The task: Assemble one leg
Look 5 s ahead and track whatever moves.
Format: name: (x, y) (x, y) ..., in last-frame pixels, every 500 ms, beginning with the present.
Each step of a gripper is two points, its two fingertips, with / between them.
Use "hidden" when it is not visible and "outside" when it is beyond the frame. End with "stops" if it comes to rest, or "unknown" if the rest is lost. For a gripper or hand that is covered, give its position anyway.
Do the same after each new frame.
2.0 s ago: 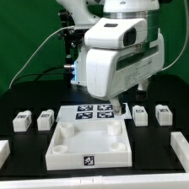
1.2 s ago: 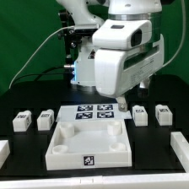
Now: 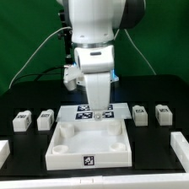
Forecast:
white square tabletop: (89, 144) (89, 144) (89, 144) (91, 146) (101, 148) (123, 154) (140, 159) stops
gripper: (99, 117)/(97, 105) (92, 132)/(91, 119) (92, 128)/(91, 123) (91, 126)/(91, 125) (92, 126)/(92, 125) (124, 131)/(124, 130) (134, 137)/(134, 136) (134, 140)/(132, 133) (135, 144)/(130, 130) (135, 145)/(130, 130) (136, 124)/(140, 112)

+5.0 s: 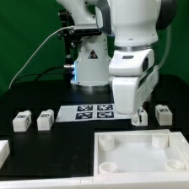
white table leg with tags: (164, 115) (164, 115) (164, 115) (164, 115) (163, 114) (162, 112) (162, 111) (163, 110) (164, 110) stops
gripper: (136, 124)/(140, 112) (153, 116)/(178, 106) (155, 114)/(182, 106) (163, 114)/(187, 108) (162, 113)/(187, 106) (156, 113)/(180, 106) (156, 113)/(179, 107) (156, 112)/(179, 106) (162, 111)/(172, 108) stops

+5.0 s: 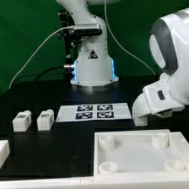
white table leg with tags: (164, 109) (157, 97) (155, 92) (154, 86) (156, 89) (160, 97) (156, 118) (172, 133) (174, 142) (175, 145) (176, 145)
gripper: (162, 111)/(172, 108) (154, 98)/(166, 94) (149, 78)/(163, 74) (148, 67)/(163, 64) (143, 74)/(160, 70) (150, 80)/(168, 75) (145, 100)/(163, 95) (162, 118)/(179, 112) (161, 122)/(178, 116) (162, 128)/(179, 123) (164, 128)/(181, 123)

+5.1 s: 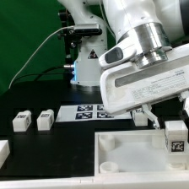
gripper: (164, 128)/(181, 123) (155, 133)/outside (154, 133)/outside (153, 113)/outside (164, 90)/outside (162, 93)/outside (155, 93)/outside (154, 104)/outside (159, 118)/outside (158, 134)/outside (171, 134)/outside

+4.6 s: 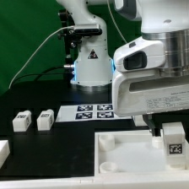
white table leg with tags: (175, 147) (178, 148) (179, 148) (176, 147) (173, 147) (173, 145) (177, 143) (179, 142) (175, 143) (171, 144) (171, 144)
gripper: (160, 135)/outside (170, 134)/outside (168, 132)/(187, 130) (165, 130)/(181, 131) (165, 130)/(181, 131) (165, 130)/(181, 131) (179, 127)/(187, 130) (187, 127)/outside (176, 125)/outside (147, 130)/(182, 130) (153, 133)/outside

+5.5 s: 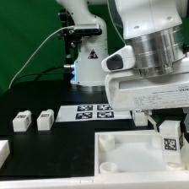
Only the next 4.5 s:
white table leg with tags: (172, 145) (174, 145) (175, 145) (176, 145) (175, 145) (176, 145) (175, 146) (176, 147) stops
gripper: (164, 131)/(182, 131) (173, 130)/(185, 134) (182, 132)/(185, 138) (165, 129)/(187, 140) (157, 133)/outside (157, 133)/outside (171, 131)/(187, 134) (175, 134)/(180, 141) (175, 131)/(185, 145) (155, 132)/(187, 141)

